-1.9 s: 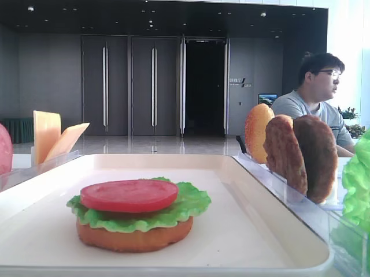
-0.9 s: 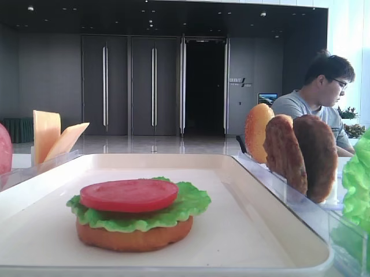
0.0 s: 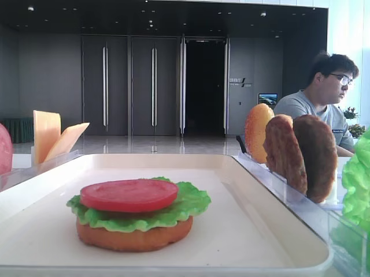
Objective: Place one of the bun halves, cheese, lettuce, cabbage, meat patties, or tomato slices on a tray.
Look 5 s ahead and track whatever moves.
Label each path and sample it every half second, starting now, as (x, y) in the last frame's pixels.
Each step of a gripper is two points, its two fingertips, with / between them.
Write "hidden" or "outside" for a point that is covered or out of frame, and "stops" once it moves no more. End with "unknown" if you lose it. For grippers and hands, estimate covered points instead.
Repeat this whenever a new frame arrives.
brown meat patty: (286, 155) (286, 155) (286, 155) (286, 155) (287, 155) (287, 155) (288, 155) (287, 121) (269, 67) (237, 40) (118, 21)
black robot gripper: outside (282, 30)/(334, 39) (265, 75)/(316, 85) (254, 105)/(304, 114) (259, 119)/(303, 125) (267, 132)/(303, 135) (275, 144)/(303, 144) (278, 102)/(301, 99) (259, 39)/(286, 35) (232, 1)/(263, 0) outside

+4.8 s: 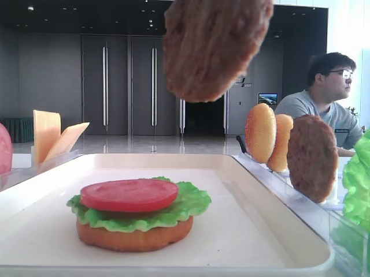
brown meat patty: (217, 37) (10, 4) hidden hidden hidden (119, 137) (126, 147) (131, 152) (133, 156) (139, 162) (149, 181)
black robot gripper: outside outside outside outside outside (131, 113)/(156, 125) (136, 123)/(162, 134) (141, 129)/(167, 139) (140, 129)/(164, 149) (140, 132)/(175, 164) (179, 143)/(217, 166)

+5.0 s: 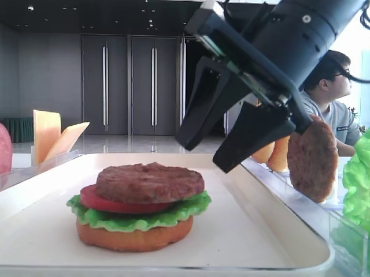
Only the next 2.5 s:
black robot gripper: (182, 144)/(220, 166) (283, 102)/(322, 112) outside outside outside outside

